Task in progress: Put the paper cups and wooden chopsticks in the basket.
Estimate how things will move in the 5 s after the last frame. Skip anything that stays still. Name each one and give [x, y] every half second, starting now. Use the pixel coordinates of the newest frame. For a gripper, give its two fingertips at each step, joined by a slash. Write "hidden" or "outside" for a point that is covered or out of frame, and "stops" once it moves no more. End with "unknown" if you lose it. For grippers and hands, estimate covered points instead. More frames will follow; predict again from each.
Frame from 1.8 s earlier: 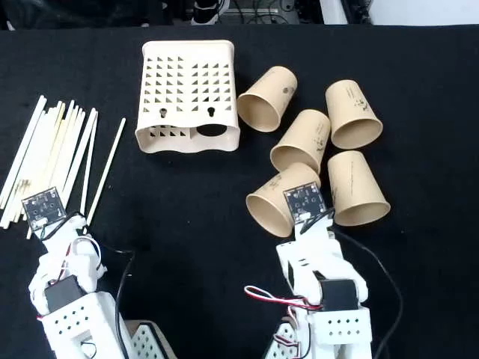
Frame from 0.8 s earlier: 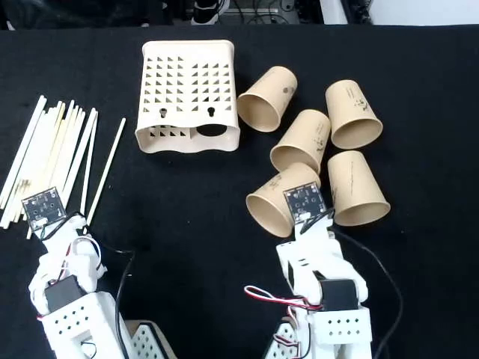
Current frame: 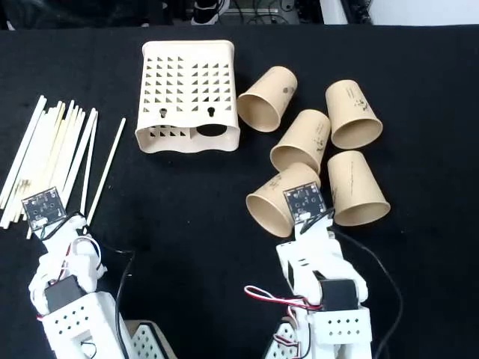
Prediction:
beige plastic basket: [188, 96] [188, 96] [188, 96] [188, 96] [182, 93] [176, 90] [176, 107] [182, 146] [185, 167] stops
left gripper: [63, 233]/[70, 230] [63, 233]/[70, 230] [75, 223]/[84, 221] [103, 177]/[143, 172] [113, 151]/[148, 146] [117, 131]/[138, 129] [115, 120]/[127, 118] [117, 127]/[148, 125] [88, 140]/[135, 137] [9, 159]/[57, 151] [29, 176]/[70, 172]
right gripper: [305, 228]/[314, 226] [305, 228]/[314, 226] [305, 228]/[314, 226] [305, 228]/[314, 226] [305, 228]/[314, 226] [305, 228]/[314, 226] [305, 228]/[314, 226] [306, 228]/[316, 225] [305, 225]/[319, 215] [301, 218]/[325, 188] [287, 213]/[305, 184]

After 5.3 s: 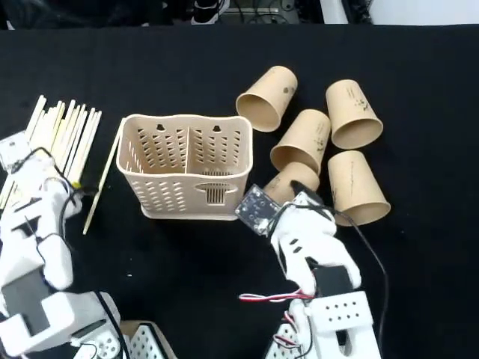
beige plastic basket: [185, 165] [185, 165] [185, 165] [185, 165] [187, 162] [186, 164] [185, 167] [187, 167] [191, 165] [199, 155] [210, 140]
brown paper cup: [283, 199] [295, 187] [307, 174] [261, 120] [224, 83] [226, 99] [228, 116] [226, 131] [220, 141] [222, 130] [233, 116]
pile of wooden chopsticks: [46, 163] [41, 164] [36, 164] stops
wooden chopstick: [60, 166] [37, 154] [14, 143] [65, 100] [121, 71] [125, 78] [127, 85] [124, 79] [133, 99] [156, 131] [169, 117]
wooden chopstick: [66, 168] [58, 166] [51, 163] stops
wooden chopstick: [69, 169] [63, 172] [58, 176] stops
pair of wooden chopsticks: [39, 165] [34, 164] [28, 163] stops
left gripper: [41, 187]/[79, 185] [27, 169]/[52, 166] [13, 152]/[26, 147] [72, 123]/[82, 120] [131, 118]/[141, 115] [135, 129]/[145, 127] [137, 138]/[147, 136] [136, 133]/[146, 132] [134, 131]/[154, 129] [117, 135]/[156, 131] [70, 136]/[116, 126]
right gripper: [278, 209]/[293, 182] [303, 188]/[315, 170] [327, 167]/[336, 157] [287, 113]/[295, 106] [250, 79]/[258, 73] [249, 92]/[257, 86] [249, 106]/[257, 100] [240, 117]/[248, 111] [224, 124]/[233, 117] [222, 116]/[234, 107] [235, 109]/[255, 95]

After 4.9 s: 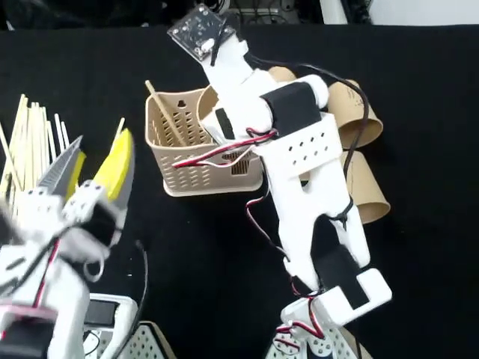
brown paper cup: [231, 114] [240, 123] stops
brown paper cup: [357, 189] hidden [357, 189] [357, 191] [355, 201] [350, 233] [356, 196] [281, 110] [257, 93] [258, 105] [264, 118]
wooden chopstick: [45, 165] [45, 165] [45, 165] [46, 165] [46, 163] [36, 146] [43, 103] [166, 254] [167, 262] stops
wooden chopstick: [49, 163] [49, 163] [49, 163] [50, 163] [47, 154] [28, 111] [43, 79] [109, 64] [152, 51] [140, 61] [138, 52]
wooden chopstick: [57, 177] [57, 177] [57, 177] [56, 175] [51, 161] [31, 115] [48, 82] [112, 65] [154, 52] [142, 63] [140, 54]
pair of wooden chopsticks: [70, 174] [70, 174] [70, 174] [70, 174] [70, 175] [66, 184] hidden [64, 187] stops
left gripper: [82, 136]/[127, 129] [24, 138]/[69, 117] [21, 171]/[61, 165] [40, 178]/[67, 174] [47, 170]/[57, 168] [37, 150]/[47, 146] [52, 129]/[67, 123] [109, 81]/[121, 79] [147, 47]/[156, 46] [137, 67]/[146, 65] [132, 52]/[141, 50]
right gripper: [232, 109]/[250, 96] [245, 106]/[275, 90] [333, 153]/[365, 138] [354, 203]/[379, 183] [359, 213]/[370, 197] [364, 233]/[373, 227] [368, 190]/[377, 183] [304, 94]/[314, 87] [281, 85]/[290, 79] [281, 99]/[290, 93] [287, 109]/[296, 103]

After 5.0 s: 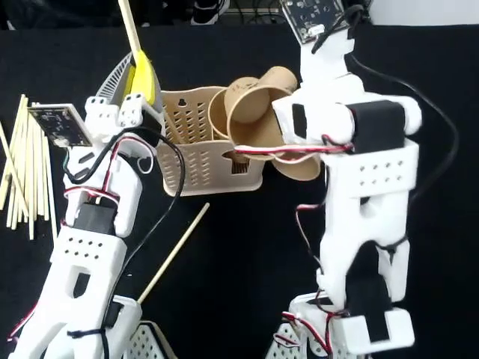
brown paper cup: [264, 118] [247, 118] [248, 105] [245, 103] stops
wooden chopstick: [138, 52] [157, 62] [161, 80] [180, 118] [177, 117] stops
wooden chopstick: [140, 54] [159, 64] [166, 83] [198, 126] stops
pair of wooden chopsticks: [64, 187] [64, 187] [64, 187] [64, 187] [64, 187] [64, 187] [67, 179] [65, 179] [41, 147] [26, 126] [33, 124]
left gripper: [132, 52]/[141, 50] [153, 66]/[162, 64] [154, 81]/[166, 79] [145, 99]/[173, 96] [84, 117]/[118, 108] [22, 135]/[63, 120] [30, 158]/[72, 152] [49, 159]/[65, 157] [37, 141]/[46, 137] [19, 123]/[29, 118] [19, 116]/[30, 110]
right gripper: [287, 109]/[296, 103] [267, 110]/[276, 104] [272, 98]/[284, 92] [291, 86]/[315, 75] [319, 99]/[343, 76] [347, 112]/[370, 78] [355, 128]/[377, 106] [351, 132]/[371, 119] [355, 127]/[375, 109] [357, 128]/[376, 110] [358, 127]/[372, 115]

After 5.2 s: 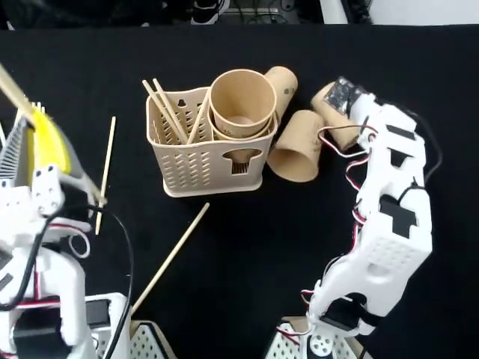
brown paper cup: [344, 115] [358, 108] [354, 80] [317, 58] [279, 78] [280, 101] [282, 111] [267, 107] [251, 103] [242, 101] [242, 101]
pair of wooden chopsticks: [39, 124] [83, 82] [131, 57] [146, 51] [164, 63] [200, 120] stops
left gripper: [23, 116]/[34, 108] [66, 71]/[81, 67] [114, 26]/[125, 25] [126, 6]/[136, 6] [139, 22]/[155, 20] [133, 33]/[173, 28] [158, 34]/[195, 31] [100, 45]/[134, 35] [42, 56]/[74, 39] [5, 91]/[35, 73] [0, 161]/[30, 150]
right gripper: [359, 126]/[370, 117] [376, 115]/[385, 108] [381, 92]/[389, 85] [351, 77]/[360, 70] [314, 92]/[323, 85] [316, 110]/[324, 103] [318, 117]/[326, 109] [305, 102]/[312, 90] [292, 87]/[299, 70] [287, 100]/[299, 81] [293, 156]/[320, 139]

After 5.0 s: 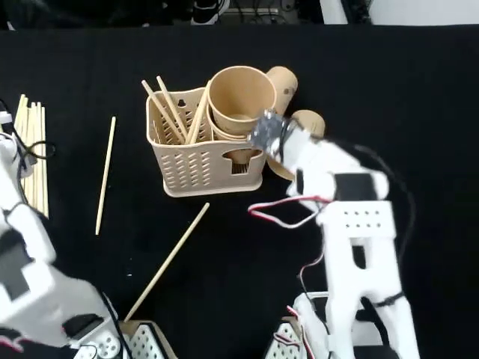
brown paper cup: [296, 146] [297, 146] [304, 155] [311, 165] [327, 163] [339, 157] [334, 138] [318, 108] [287, 97] [261, 92] [257, 105]
brown paper cup: [266, 99] [266, 99] [256, 85] [245, 71] [240, 65] stops
pile of wooden chopsticks: [25, 165] [18, 156] [24, 158] [29, 161] [58, 159] [83, 150] [79, 142] [73, 142] stops
pair of wooden chopsticks: [27, 163] [18, 153] [16, 143] [14, 133] [21, 93] [37, 40] [80, 24] [135, 52] [138, 66] [137, 75] [139, 78]
left gripper: [0, 161]/[30, 150] [10, 150]/[21, 145] [9, 139]/[20, 135] [8, 128]/[18, 124] [13, 89]/[24, 84] [28, 36]/[39, 29] [72, 19]/[84, 13] [128, 49]/[141, 46] [135, 70]/[147, 67] [136, 85]/[147, 82] [138, 87]/[149, 85]
right gripper: [293, 156]/[320, 139] [301, 163]/[331, 142] [311, 173]/[332, 158] [321, 183]/[333, 175] [339, 176]/[348, 170] [353, 161]/[362, 155] [353, 132]/[362, 126] [340, 92]/[350, 85] [310, 82]/[320, 76] [284, 78]/[294, 72] [278, 93]/[288, 87]

